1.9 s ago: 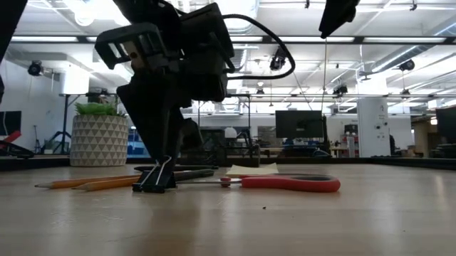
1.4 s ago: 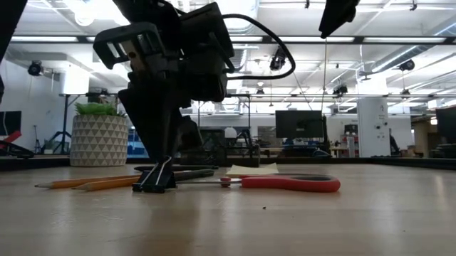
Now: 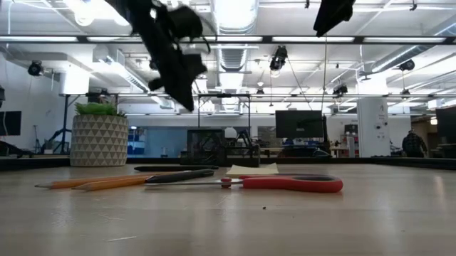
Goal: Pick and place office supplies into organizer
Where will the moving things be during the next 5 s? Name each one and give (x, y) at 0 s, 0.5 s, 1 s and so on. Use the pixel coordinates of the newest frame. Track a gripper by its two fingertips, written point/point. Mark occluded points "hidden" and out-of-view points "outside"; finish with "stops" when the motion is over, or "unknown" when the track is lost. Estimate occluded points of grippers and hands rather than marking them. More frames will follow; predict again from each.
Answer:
black binder clip: (187, 105) (202, 113) (212, 139) (218, 151) hidden hidden hidden hidden hidden hidden hidden
robot's left gripper: (191, 109)/(191, 109) (207, 116)/(207, 116) (209, 135)/(215, 137) (213, 142)/(222, 145) (206, 131)/(219, 125) (199, 128)/(211, 129) (208, 133)/(215, 137) (208, 151)/(214, 156) (212, 148)/(218, 154) (215, 151)/(220, 156) (214, 157)/(218, 162)
robot's right gripper: (314, 31)/(316, 37) (315, 32)/(319, 39) (316, 35)/(321, 39) (318, 36)/(321, 40) (323, 38)/(326, 41) (319, 36)/(325, 41) (315, 35)/(327, 42) (315, 35)/(327, 42) (315, 35)/(327, 42) (314, 34)/(326, 42) (309, 32)/(322, 40)

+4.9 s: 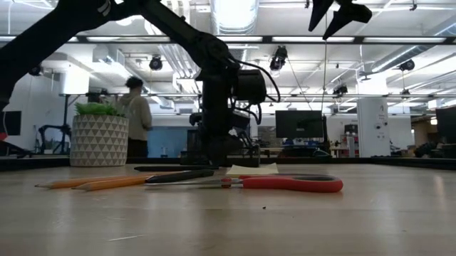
black binder clip: (211, 161) (215, 161) (212, 155) (210, 148) (209, 146) (212, 151) (210, 154) stops
robot's left gripper: (211, 157)/(215, 163) (220, 158)/(220, 158) (222, 139)/(222, 139) (210, 133)/(210, 133) (205, 144)/(206, 145) (203, 135)/(209, 140) (182, 147)/(184, 142) (172, 88)/(161, 68) (115, 109)/(93, 90) (87, 79)/(68, 47) (77, 80)/(50, 50)
robot's right gripper: (309, 32)/(322, 40) (309, 32)/(322, 40) (309, 32)/(322, 40) (309, 32)/(322, 40) (309, 32)/(322, 40) (309, 32)/(322, 40) (310, 27)/(321, 38) (336, 39)/(337, 56) (327, 93)/(318, 109) (320, 158)/(304, 159) (303, 184)/(295, 178)

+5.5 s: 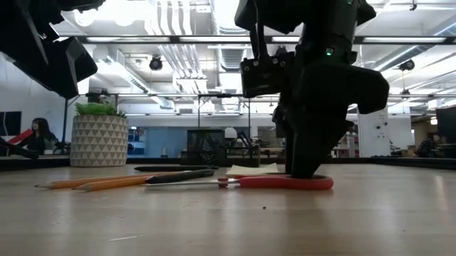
red-handled scissors: (249, 182) (250, 152) (251, 121) (252, 91) (244, 100) (236, 110) (225, 102) (231, 111) (222, 127) (219, 130) (219, 130)
black pen with rubber grip: (180, 176) (176, 176) (173, 175) stops
orange pencil: (123, 182) (116, 182) (110, 182) (104, 181) stops
robot's left gripper: (71, 87)/(43, 61) (73, 87)/(48, 60) (128, 25)/outside outside outside outside outside outside outside stops
robot's right gripper: (307, 211)/(300, 205) (310, 141)/(308, 139) (290, 81)/(288, 78) (266, 82)/(264, 80) (252, 101)/(251, 99) (249, 100)/(247, 97) (242, 89)/(240, 87) (245, 102)/(243, 100) (238, 115)/(235, 110) (241, 102)/(237, 92) (257, 97)/(259, 98)

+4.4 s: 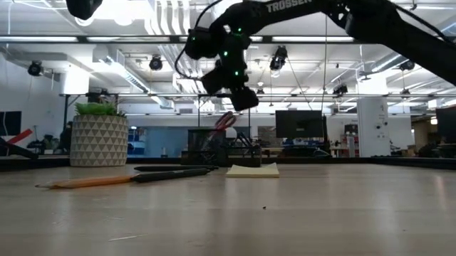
yellow sticky note pad: (252, 171) (252, 171) (252, 171) (252, 171) (252, 171) (254, 169) (254, 169) (254, 169) (248, 163) (234, 123) (249, 139)
robot's right gripper: (241, 106)/(236, 97) (241, 92)/(245, 97) (270, 136)/(265, 131) (260, 179)/(253, 170) (253, 183)/(249, 173) (260, 151)/(263, 152) (262, 162)/(268, 165) (263, 175)/(268, 176) (261, 172)/(261, 172) (244, 116)/(244, 116) (258, 134)/(258, 134)

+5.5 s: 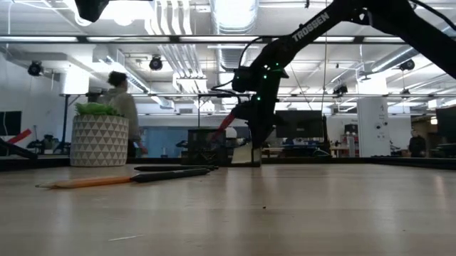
yellow sticky note pad: (246, 154) (242, 158) (241, 159) (241, 159) (241, 159) (241, 159) (241, 159) (240, 159) (237, 160) (234, 160) (232, 160)
black mesh desk organizer: (220, 150) (220, 150) (220, 150) (220, 150) (220, 150) (220, 150) (220, 150) (219, 150) (216, 150) (213, 150) (210, 150)
robot's left gripper: outside outside (175, 61)/(178, 49) (175, 139)/(172, 138) (174, 154)/(171, 155) (173, 168)/(171, 169) (174, 175)/(174, 175) (217, 98)/(217, 98) (215, 105)/(216, 105) (213, 128)/(214, 128) (201, 129)/(203, 129)
robot's right gripper: (253, 150)/(254, 150) (244, 143)/(254, 143) (251, 91)/(254, 92) (268, 63)/(270, 67) (272, 79)/(275, 82) (270, 80)/(273, 83) (269, 80)/(272, 82) (266, 67)/(273, 68) (258, 59)/(267, 62) (260, 60)/(269, 63) (262, 62)/(271, 64)

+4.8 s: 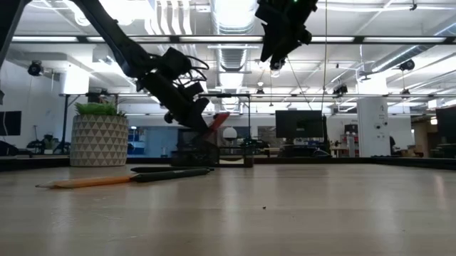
red-handled scissors: (212, 130) (211, 130) (209, 129) (209, 129) (209, 129) (209, 129) (209, 129) (208, 129) (205, 129) stops
black pen: (172, 169) (172, 169) (172, 169) (172, 169) (173, 169) (177, 160) (194, 117) (200, 99) (191, 119) (182, 140) (182, 140)
black mesh desk organizer: (211, 150) (209, 150) (208, 150) (207, 150) (207, 150) (207, 150) (207, 150) (206, 150) (204, 150) stops
robot's left gripper: (204, 130)/(206, 130) (195, 122)/(197, 121) (185, 90)/(186, 83) (147, 99)/(139, 91) (164, 156)/(161, 156) (160, 177)/(159, 177) (198, 115)/(198, 114) (204, 99)/(204, 99) (199, 125)/(199, 125) (185, 119)/(191, 118) (159, 97)/(161, 87)
robot's right gripper: (262, 62)/(271, 64) (262, 63)/(271, 65) (262, 63)/(270, 66) (267, 67)/(274, 69) (274, 78)/(281, 80) (273, 78)/(280, 79) (270, 76)/(277, 78) (262, 72)/(271, 75) (264, 73)/(273, 75) (265, 73)/(273, 75) (269, 76)/(277, 77)

